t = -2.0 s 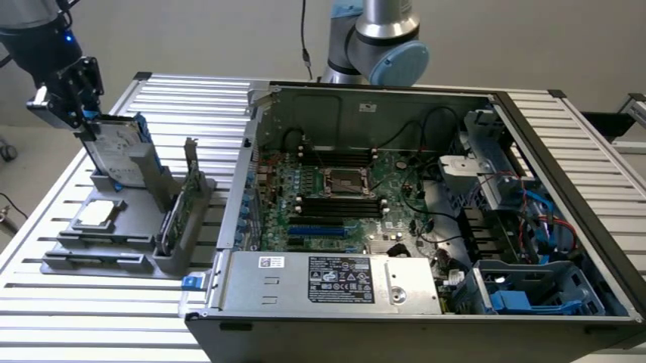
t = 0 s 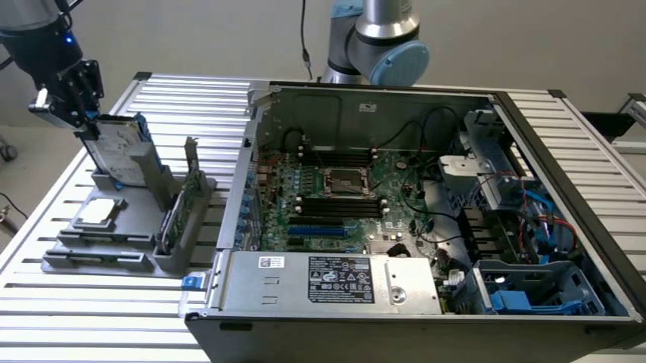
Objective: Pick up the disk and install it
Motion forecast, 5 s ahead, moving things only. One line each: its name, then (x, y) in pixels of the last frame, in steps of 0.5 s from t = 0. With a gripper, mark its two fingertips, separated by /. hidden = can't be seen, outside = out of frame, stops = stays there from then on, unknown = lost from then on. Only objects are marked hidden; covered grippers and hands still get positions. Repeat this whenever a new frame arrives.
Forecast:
hard disk in blue caddy: (125, 152) (125, 153) (124, 153) (124, 153) (124, 153) (124, 153) (124, 153) (124, 153) (122, 149) (118, 142) (112, 132)
gripper: (102, 132)/(95, 141) (101, 133)/(95, 142) (100, 134)/(94, 144) (100, 134)/(94, 144) (100, 134)/(94, 143) (100, 134)/(94, 143) (100, 134)/(94, 143) (100, 133)/(94, 143) (98, 129)/(92, 139) (95, 122)/(88, 131) (88, 111)/(81, 120)

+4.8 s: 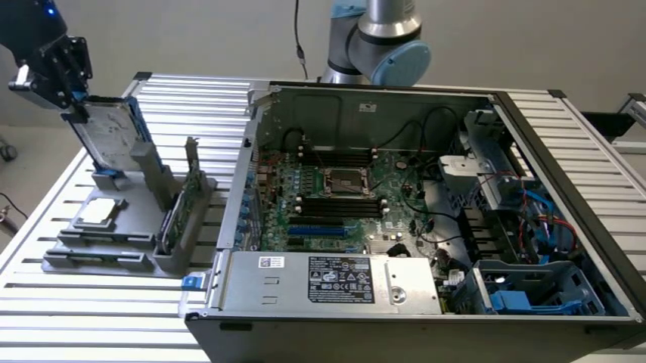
hard disk in blue caddy: (114, 136) (109, 126) (109, 117) (113, 109) (122, 97) (130, 84) (139, 72) (150, 59) (165, 47) (185, 45) (204, 44)
gripper: (91, 115)/(84, 125) (84, 105)/(77, 114) (80, 94)/(73, 103) (88, 85)/(80, 95) (96, 74)/(88, 84) (104, 61)/(96, 71) (113, 47)/(105, 56) (124, 31)/(117, 40) (139, 20)/(132, 30) (162, 18)/(155, 28) (182, 18)/(177, 28)

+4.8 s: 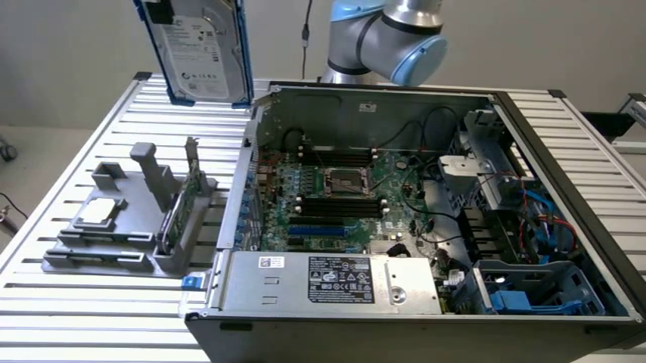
hard disk in blue caddy: (198, 43) (213, 46) (229, 48) (244, 52) (255, 58) (267, 65) (281, 72) (298, 78) (317, 84) (336, 91) (358, 98)
gripper: (174, 18)/(169, 28) (194, 18)/(189, 29) (212, 21)/(208, 32) (220, 26)/(217, 37) (229, 33)/(225, 45) (240, 40)/(237, 52) (257, 46)/(254, 58) (275, 51)/(273, 65) (293, 57)/(292, 71) (312, 63)/(312, 78) (332, 70)/(333, 85)

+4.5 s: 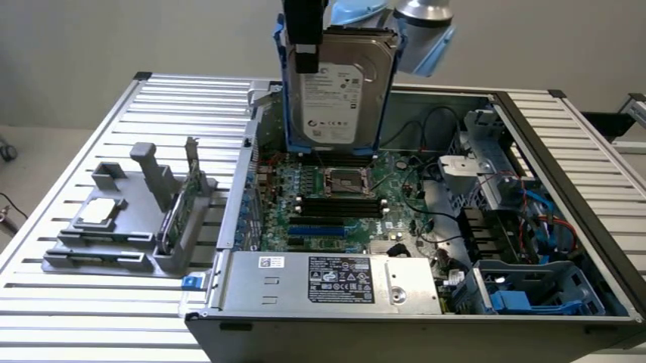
hard disk in blue caddy: (336, 91) (358, 98) (380, 106) (403, 113) (424, 121) (445, 128) (464, 138) (481, 151) (498, 164) (515, 181) (531, 198)
gripper: (312, 63)/(312, 78) (332, 70)/(333, 85) (353, 76)/(354, 92) (374, 83)/(377, 99) (396, 90)/(399, 107) (417, 98)/(421, 116) (434, 108)/(439, 127) (449, 120)/(456, 140) (466, 134)/(474, 155) (483, 148)/(492, 171) (502, 165)/(512, 190)

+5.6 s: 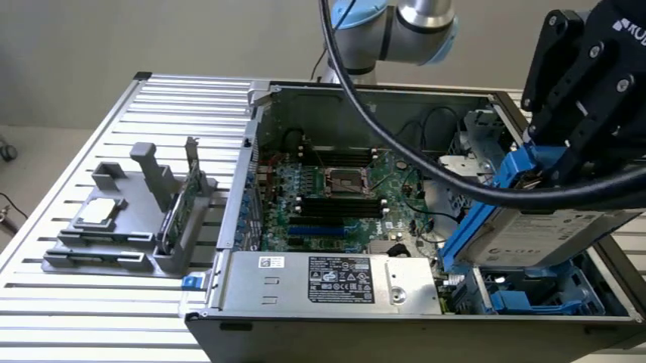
hard disk in blue caddy: (550, 218) (562, 222) (573, 226) (579, 229) (575, 229) (582, 231) stops
gripper: (528, 187)/(540, 215) (558, 194)/(572, 222) (580, 199)/(596, 227) (576, 200)/(591, 227) (576, 201)/(590, 226) (585, 203)/(600, 228) (586, 204)/(601, 230) (585, 204)/(601, 229) (585, 204)/(600, 230) stops

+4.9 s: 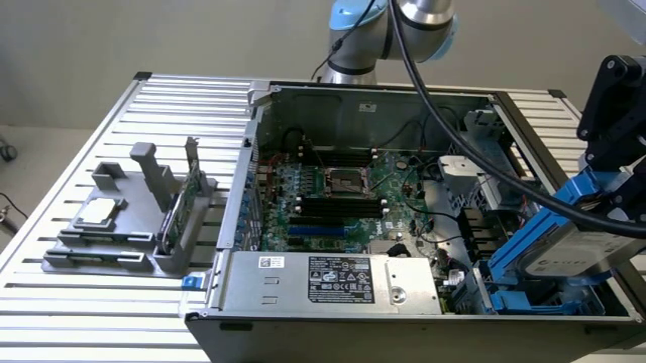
hard disk in blue caddy: (581, 234) (581, 235) (580, 235) (578, 237) (576, 238) (574, 240) (572, 241) (572, 242) (571, 244) stops
gripper: (581, 205)/(596, 231) (580, 206)/(595, 231) (579, 206)/(593, 232) (577, 208)/(592, 233) (574, 210)/(589, 235) (572, 211)/(587, 237) (571, 213)/(585, 238) (570, 214)/(585, 239) stops

